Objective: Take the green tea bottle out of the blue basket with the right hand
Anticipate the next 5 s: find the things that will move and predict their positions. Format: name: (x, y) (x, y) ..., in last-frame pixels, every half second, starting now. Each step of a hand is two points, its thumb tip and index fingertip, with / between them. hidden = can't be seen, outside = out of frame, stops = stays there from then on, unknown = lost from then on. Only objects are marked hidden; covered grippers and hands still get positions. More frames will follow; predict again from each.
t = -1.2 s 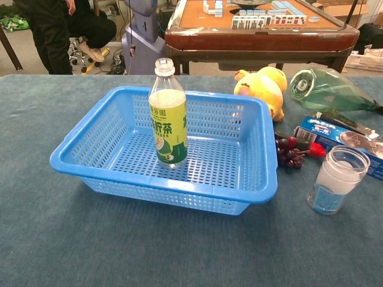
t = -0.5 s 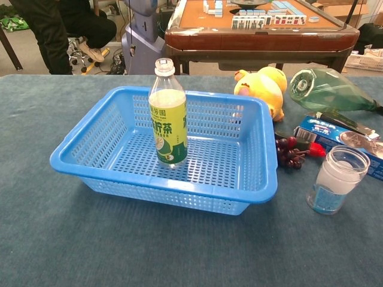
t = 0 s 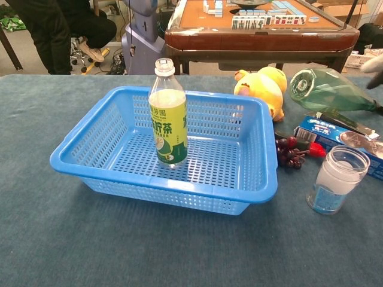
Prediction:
green tea bottle: (169, 116) (169, 116) (169, 116) (167, 117) (187, 69) (293, 36) (362, 81) (370, 123) (370, 136) (375, 145) (381, 154)
right robot hand: (382, 135)/(361, 69) (276, 130)/(245, 56) (208, 134)/(187, 73) (171, 126)/(165, 91) (190, 80)/(187, 38) (307, 37)/(299, 8) (376, 57)/(365, 21) outside outside outside outside

